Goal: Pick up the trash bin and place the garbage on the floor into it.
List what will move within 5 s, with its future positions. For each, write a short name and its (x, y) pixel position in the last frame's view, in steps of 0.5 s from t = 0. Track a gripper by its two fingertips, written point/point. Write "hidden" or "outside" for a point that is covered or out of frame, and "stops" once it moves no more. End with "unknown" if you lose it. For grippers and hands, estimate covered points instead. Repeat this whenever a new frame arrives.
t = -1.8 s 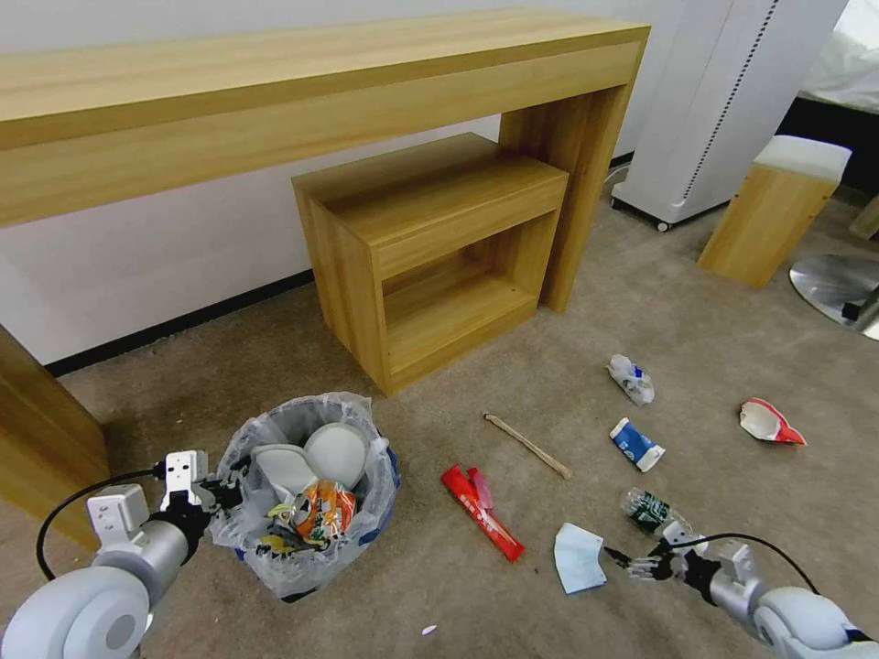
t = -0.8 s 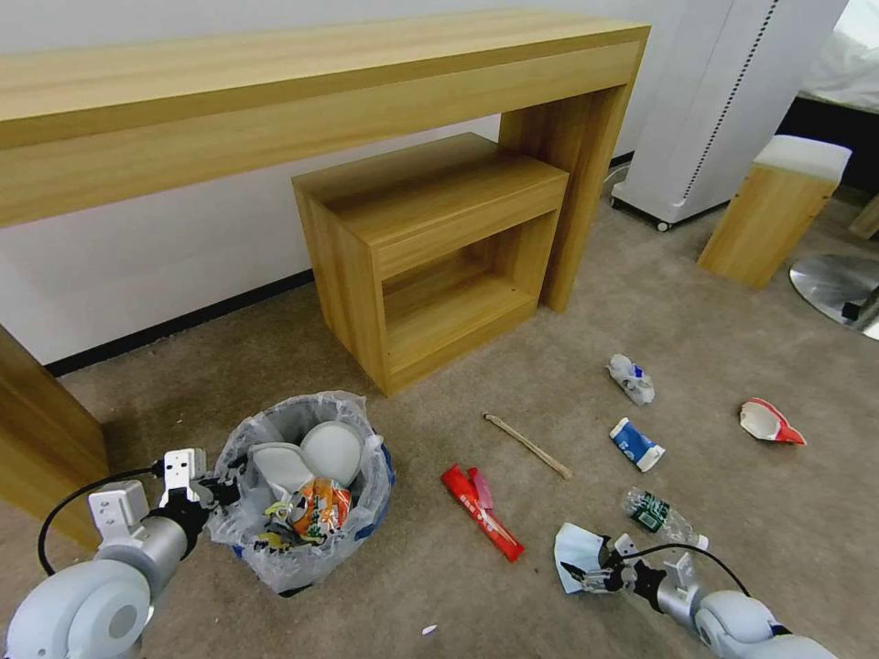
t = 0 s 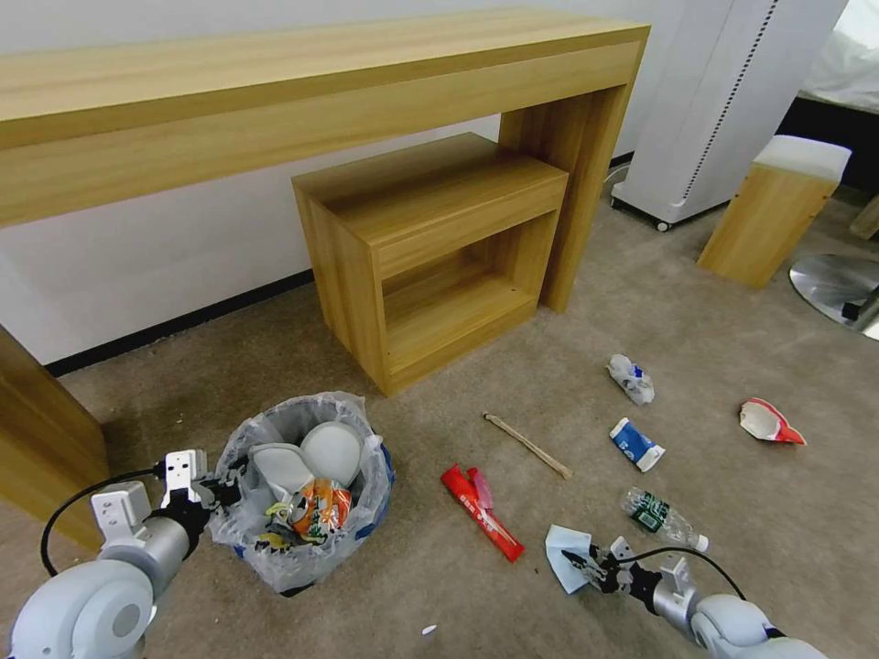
trash bin with plastic liner: (302, 491) (304, 494) (305, 498) (309, 500) (317, 497) (321, 493) (321, 491) (322, 493) (320, 494) (314, 494) (313, 494)
light blue face mask: (570, 557) (570, 555) (552, 457) (472, 408) (407, 424) (373, 444) (360, 457) (354, 478) (353, 501) stops
robot's left gripper: (247, 460)/(248, 460) (248, 462)/(249, 462) (250, 466)/(251, 466) (255, 467)/(256, 467) (262, 462)/(263, 462) (266, 458)/(266, 458) (266, 456)/(267, 456) (265, 457)/(266, 457) (267, 460)/(268, 460) (258, 461)/(259, 461) (258, 460)/(259, 460)
robot's right gripper: (574, 544)/(565, 554) (569, 542)/(569, 542) (548, 450)/(548, 451) (469, 397)/(469, 397) (406, 411)/(406, 412) (369, 435)/(369, 435) (365, 446)/(362, 449) (374, 436)/(353, 465) (380, 416)/(344, 462) (470, 345)/(431, 372) (548, 422)/(507, 438)

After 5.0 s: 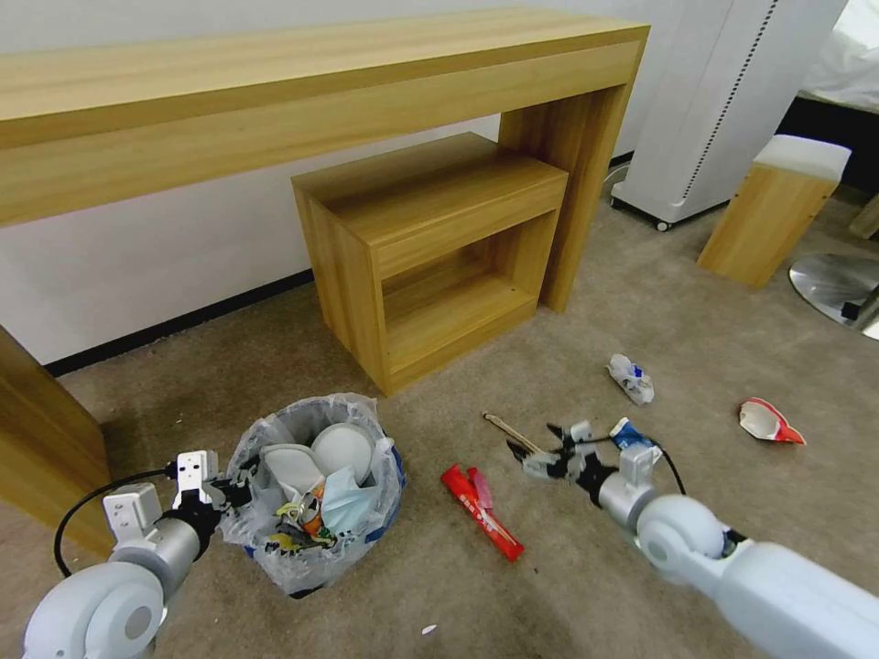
long red snack wrapper: (482, 511) (482, 511) (482, 511) (482, 511) (483, 509) (485, 503) (488, 494) (487, 468) (474, 425) (434, 406) (377, 404)
robot's right gripper: (548, 422)/(507, 438) (538, 486)/(499, 505) (528, 500)/(491, 523) (525, 512)/(491, 538) (522, 511)/(489, 538) (516, 515)/(499, 529) (513, 520)/(513, 520) (506, 499)/(506, 499) (493, 461)/(493, 461) (459, 408)/(459, 409) (405, 413)/(405, 413)

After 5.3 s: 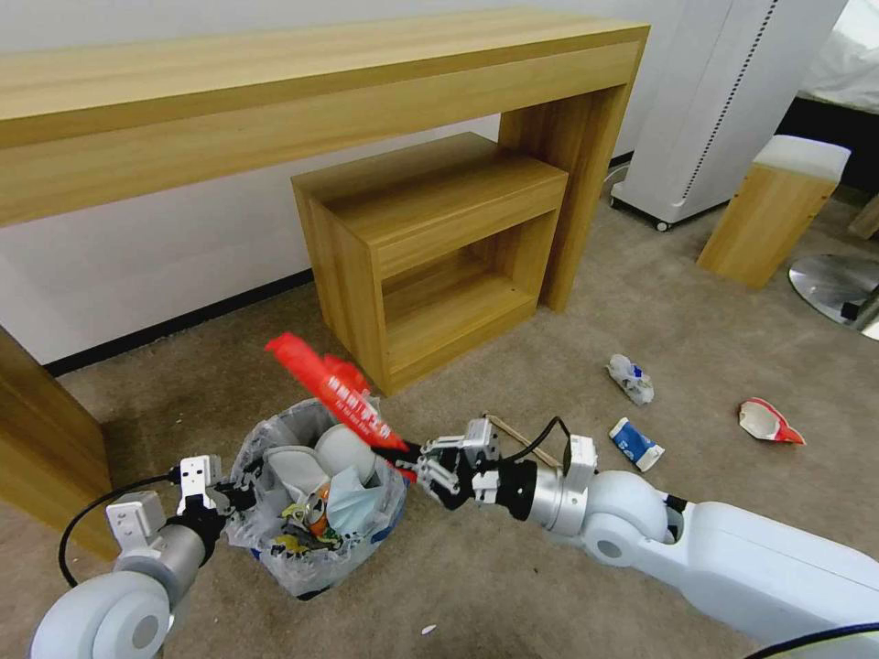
trash bin with plastic liner: (317, 496) (320, 494) (323, 494) (321, 496) (325, 497) (320, 505) (313, 513) (314, 512) stops
light blue face mask: (352, 501) (356, 503) (360, 505) (357, 512) (360, 515) (355, 522) (349, 529) (350, 526) stops
long red snack wrapper: (343, 402) (336, 425) (330, 445) (324, 453) (327, 459) (323, 471) (318, 479) (320, 477) (323, 473) stops
robot's left gripper: (262, 462)/(263, 462) (266, 458)/(266, 458) (269, 457)/(269, 457) (268, 458)/(269, 458) (270, 458)/(270, 458) (264, 475)/(265, 475) (261, 483)/(261, 483) (257, 482)/(258, 482) (259, 472)/(260, 471) stops
robot's right gripper: (380, 446)/(380, 446) (361, 476)/(361, 476) (366, 483)/(366, 483) (369, 471)/(356, 496) (376, 454)/(350, 505) (364, 448)/(336, 497) (358, 430)/(329, 477) (424, 371)/(393, 407) (569, 347)/(522, 366) (645, 344)/(590, 359) (665, 363)/(610, 379)

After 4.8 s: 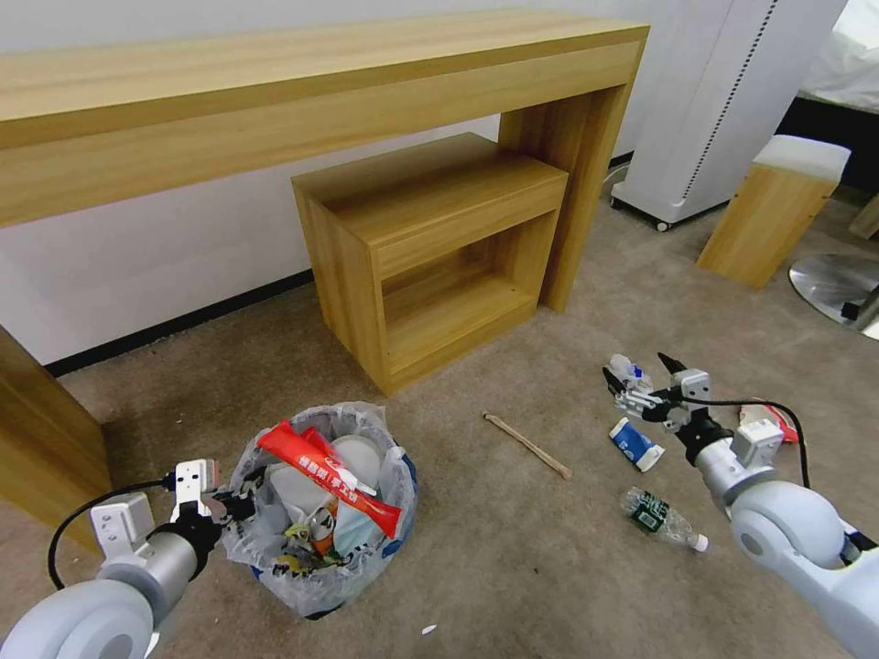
clear bottle with green label: (662, 519) (662, 519) (653, 519) (636, 518) (636, 518) (636, 518) (636, 518) (622, 510) (608, 503) (595, 496) (551, 478)
robot's right gripper: (661, 356)/(605, 371) (663, 370)/(613, 383) (662, 371)/(613, 385) (649, 374)/(601, 388) (649, 372)/(599, 387) (658, 369)/(605, 386) stops

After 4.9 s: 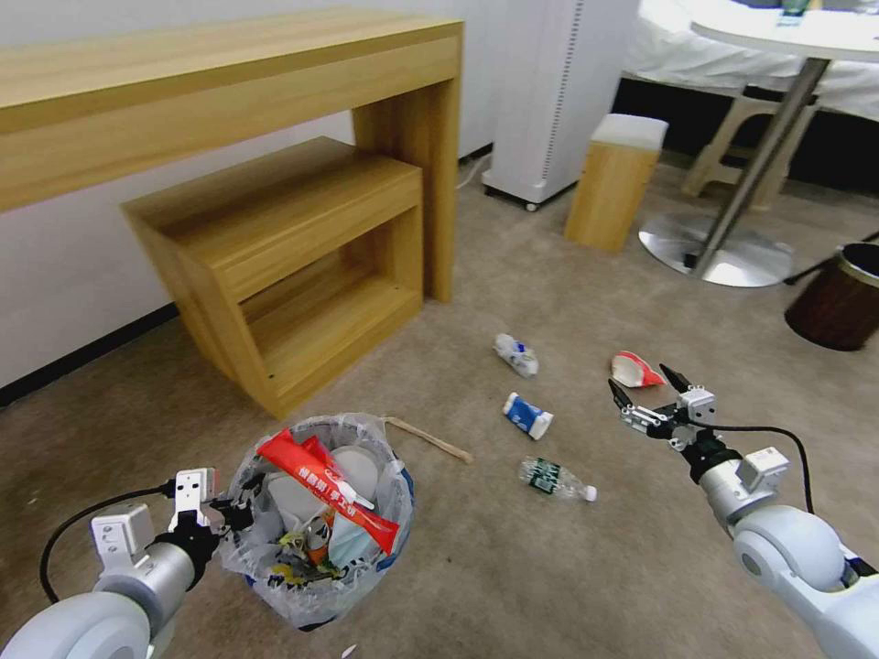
clear bottle with green label: (555, 479) (534, 474) (534, 482) (535, 488) (535, 494) (536, 500) (536, 500) (536, 500) (536, 500) (536, 494) (521, 462)
robot's right gripper: (662, 367)/(611, 383) (662, 367)/(611, 382) (663, 366)/(612, 382) (659, 377)/(607, 397) (648, 450)/(608, 481) (634, 466)/(597, 498) (573, 491)/(545, 526) (582, 495)/(555, 530) (582, 495)/(561, 521) (570, 501)/(562, 513) (556, 469)/(547, 480)

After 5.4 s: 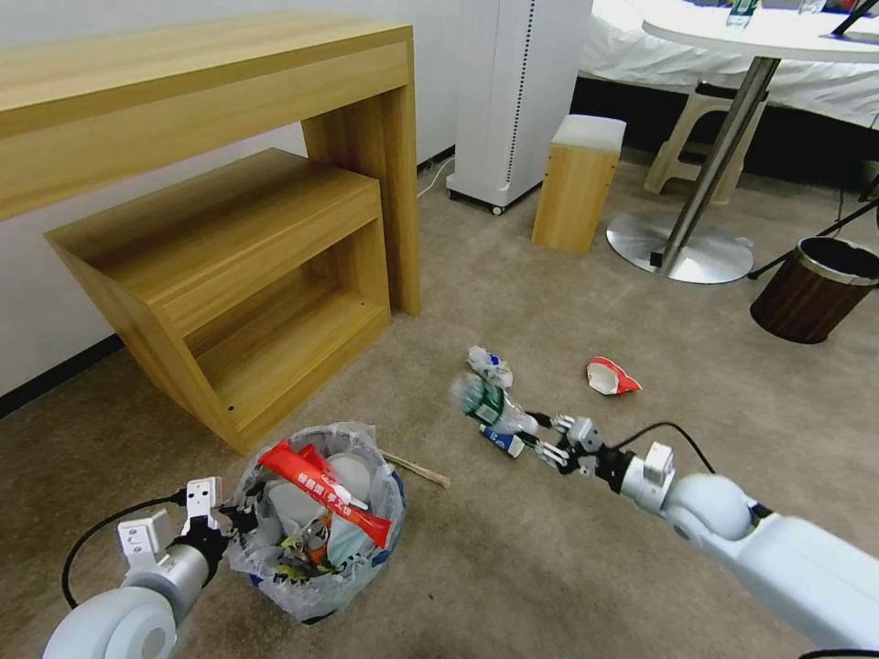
trash bin with plastic liner: (316, 522) (320, 523) (323, 520) (323, 522) (325, 523) (328, 522) (328, 527) (329, 534) (328, 542) (325, 551) (322, 559)
light blue face mask: (350, 537) (354, 540) (358, 534) (357, 537) (361, 537) (365, 540) (367, 548) (365, 556) (361, 567) (356, 581) (351, 594)
long red snack wrapper: (323, 490) (327, 491) (331, 487) (331, 489) (335, 489) (339, 494) (346, 498) (349, 507) (350, 520) (349, 536) (348, 551)
clear bottle with green label: (492, 405) (408, 373) (339, 399) (356, 403) (361, 416) (343, 441) (346, 467) (342, 469) (348, 486) (360, 513) (372, 541)
robot's left gripper: (263, 487)/(264, 487) (267, 488)/(267, 488) (268, 483)/(269, 483) (263, 488)/(263, 488) (270, 482)/(271, 482) (273, 482)/(274, 482) (278, 484)/(279, 484) (281, 489)/(282, 489) (281, 488)/(281, 488) (282, 492)/(283, 492) (275, 504)/(276, 504)
robot's right gripper: (525, 418)/(515, 431) (439, 389)/(430, 408) (384, 414)/(376, 434) (402, 423)/(393, 442) (403, 430)/(395, 448) (385, 460)/(377, 479) (388, 483)/(380, 501) (385, 483)/(376, 500) (393, 468)/(371, 513) (394, 452)/(364, 506) (397, 421)/(363, 470)

